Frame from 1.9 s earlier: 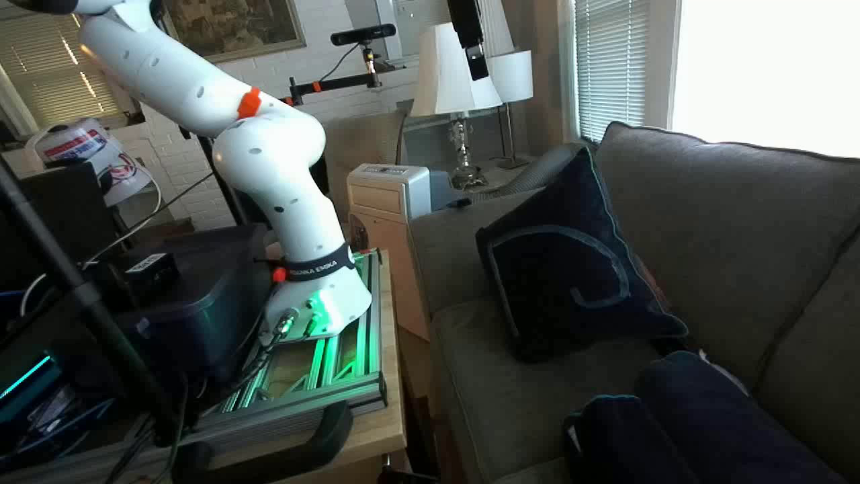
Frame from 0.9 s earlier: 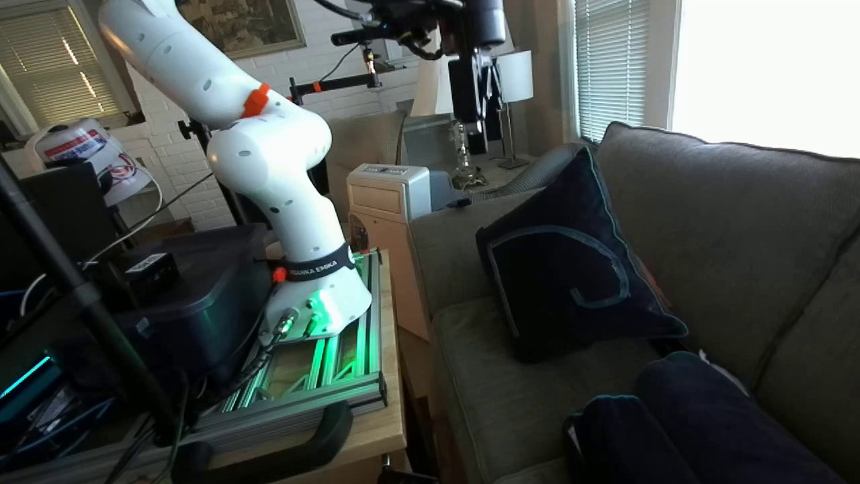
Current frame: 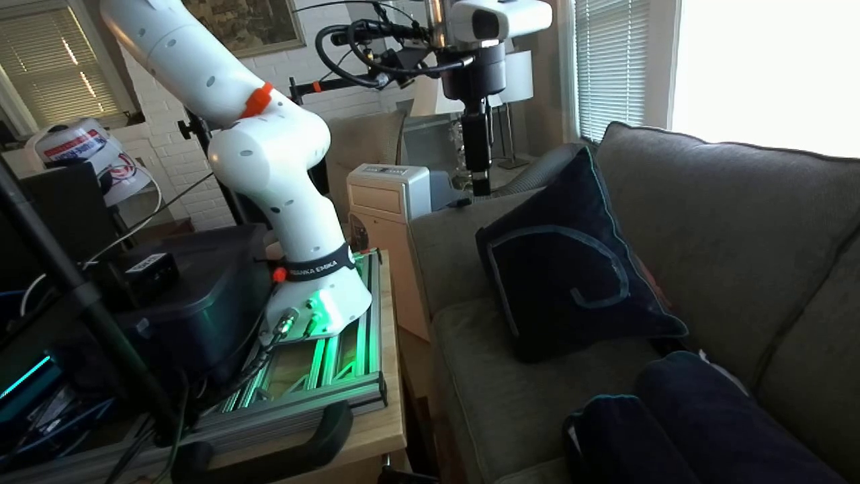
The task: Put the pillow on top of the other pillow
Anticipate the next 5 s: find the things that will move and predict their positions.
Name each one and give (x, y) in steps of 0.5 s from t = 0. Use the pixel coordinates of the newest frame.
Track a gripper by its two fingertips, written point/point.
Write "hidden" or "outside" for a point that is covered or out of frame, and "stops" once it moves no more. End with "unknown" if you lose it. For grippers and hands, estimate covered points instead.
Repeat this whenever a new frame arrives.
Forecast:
gripper: (483, 195)/(484, 170) (506, 212)/(514, 192) (515, 273)/(526, 242) (509, 299)/(518, 261) (514, 309)/(528, 271) (510, 349)/(530, 309) (546, 374)/(564, 330) (573, 408)/(589, 359) (567, 429)/(595, 383) (583, 451)/(610, 404) (581, 483)/(605, 433)

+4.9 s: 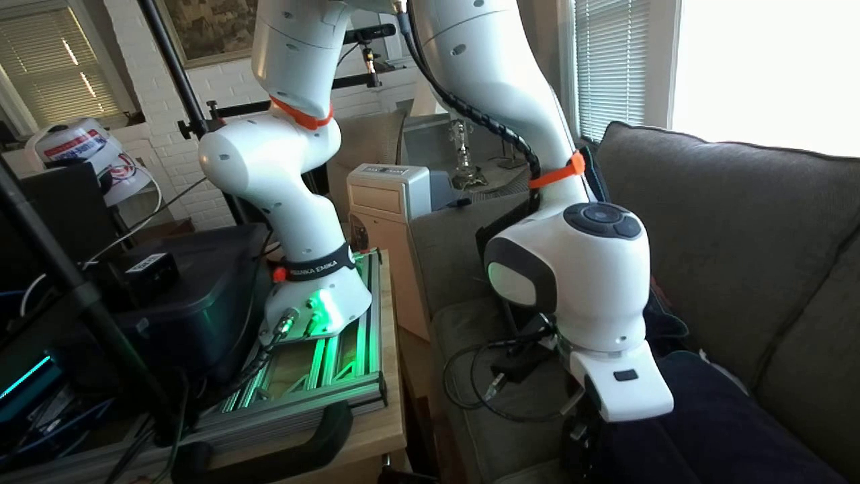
dark navy pillow with teal piping: (642, 460) (642, 460) (642, 460) (642, 462) (642, 463) (642, 464) (643, 464) (645, 461) (656, 452) (678, 438) (709, 422)
gripper: (582, 478)/(606, 428) outside/(608, 452) outside/(614, 462) outside/(637, 475) outside/(660, 479) outside outside outside outside (680, 470)/(685, 464) (725, 439)/(728, 433)

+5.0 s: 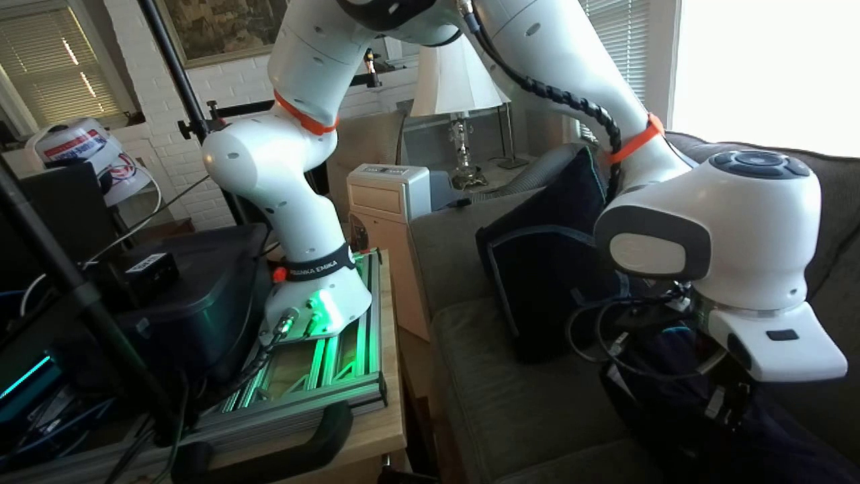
dark navy pillow with teal piping: (709, 422) (741, 406) (762, 385) (783, 365) (782, 352) (769, 357) (770, 372) (777, 379) stops
gripper: (725, 439)/(728, 433) (767, 419)/(770, 412) (806, 404)/(808, 396) (844, 375)/(845, 367) (821, 353)/(823, 346) (796, 362)/(798, 355) (795, 387)/(798, 377) (818, 394)/(830, 354) (815, 380)/(827, 330) (751, 335)/(747, 290) (712, 309)/(686, 263)

